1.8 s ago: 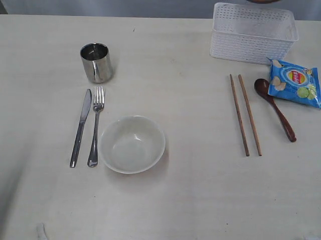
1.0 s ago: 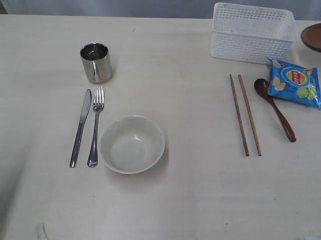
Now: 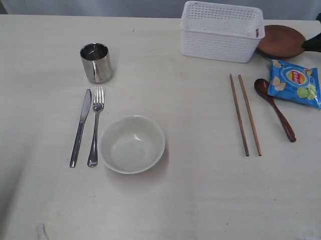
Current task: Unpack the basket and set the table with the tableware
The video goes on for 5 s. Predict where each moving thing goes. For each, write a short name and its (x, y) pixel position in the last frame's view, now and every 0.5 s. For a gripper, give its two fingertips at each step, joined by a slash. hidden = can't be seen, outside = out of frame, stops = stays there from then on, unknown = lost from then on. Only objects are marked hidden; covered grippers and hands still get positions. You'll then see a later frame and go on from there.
white plastic basket: (222, 32) (189, 32) stops
brown wooden plate: (280, 41) (255, 37) (250, 45) (249, 48) stops
blue chip bag: (294, 83) (294, 83) (294, 83) (295, 84) (294, 84) (290, 84) (290, 84) (290, 84) (290, 84) (294, 60) (282, 26)
robot's right gripper: (300, 44)/(301, 45) (277, 29)/(281, 32) (316, 22)/outside (311, 54)/outside (306, 75)/(313, 82) outside (318, 41)/outside (301, 63)/(310, 77) (292, 68)/(297, 79) (305, 56)/(305, 57) (290, 8)/(290, 8)

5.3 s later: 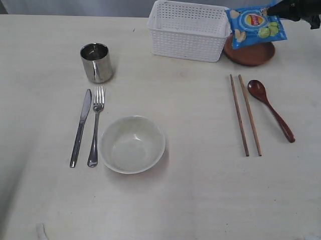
blue chip bag: (256, 26) (252, 42) stops
dark red wooden spoon: (271, 109) (271, 109) (271, 109) (271, 109) (271, 109) (271, 109) (271, 109) (271, 109) (264, 112) (231, 127) (197, 143)
robot's right gripper: (269, 11)/(269, 11) (264, 29)/(265, 30) outside outside outside (278, 17)/(278, 17) (279, 83)/(279, 83) (273, 97)/(292, 96) (264, 113)/(282, 111) (271, 103)/(275, 103) (194, 97)/(197, 95)

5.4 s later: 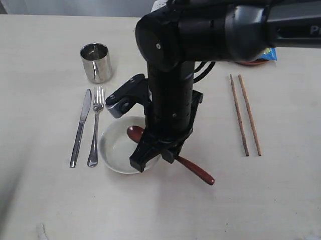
dark red wooden spoon: (170, 155) (152, 149) (153, 151) stops
wooden chopstick: (250, 115) (250, 115) (250, 115) (250, 115) (250, 115) (250, 115) (255, 114) (256, 94) (201, 96) (148, 114) (138, 130)
robot's right gripper: (170, 159)/(173, 155) (152, 153)/(155, 150) (151, 155)/(158, 148) (152, 104)/(166, 90) (240, 70)/(258, 65) (240, 100)/(256, 98) (252, 107)/(254, 107) (249, 84)/(251, 84) (189, 55)/(192, 55) (138, 98)/(140, 97) (128, 112)/(131, 112)

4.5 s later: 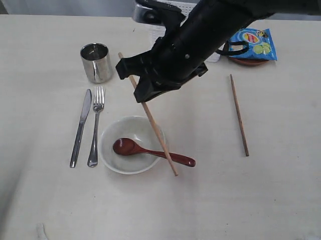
wooden chopstick: (148, 114) (138, 130) (129, 137) (127, 143) (130, 143) (135, 143) (142, 143) (144, 142) stops
robot's right gripper: (138, 98)/(140, 97) (128, 112)/(131, 112) (121, 119)/(124, 119) (120, 126)/(123, 126) (124, 127)/(126, 127) (130, 128)/(133, 128) (136, 127)/(139, 127) (137, 126)/(140, 125) (132, 126)/(145, 125) (144, 93)/(157, 91) (234, 75)/(246, 77)

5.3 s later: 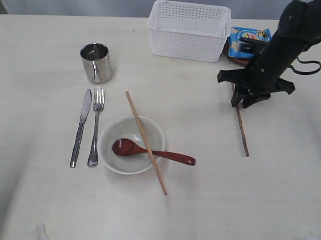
wooden chopstick: (239, 115) (240, 115) (237, 114) (207, 111) (145, 139) (133, 143) (134, 142) (136, 145) (138, 147) stops
robot's right gripper: (232, 103)/(243, 105) (230, 105)/(241, 106) (239, 105)/(241, 104) (194, 79)/(197, 79) (123, 110)/(126, 109) (109, 121)/(112, 121) (119, 116)/(122, 115) (123, 123)/(126, 122) (127, 126)/(129, 125) (130, 123)/(132, 123) (130, 123)/(132, 123)

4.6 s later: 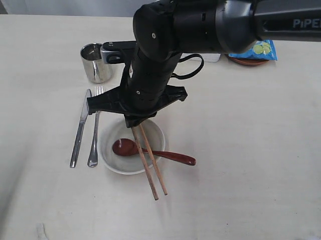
robot's right gripper: (130, 123)/(132, 123) (130, 123)/(133, 123) (122, 121)/(136, 119) (110, 135)/(111, 135) (116, 136)/(116, 136) (121, 133)/(121, 133) (128, 126)/(128, 126) (127, 122)/(127, 122) (127, 111)/(127, 111) (128, 148)/(128, 148) (130, 157)/(130, 157)

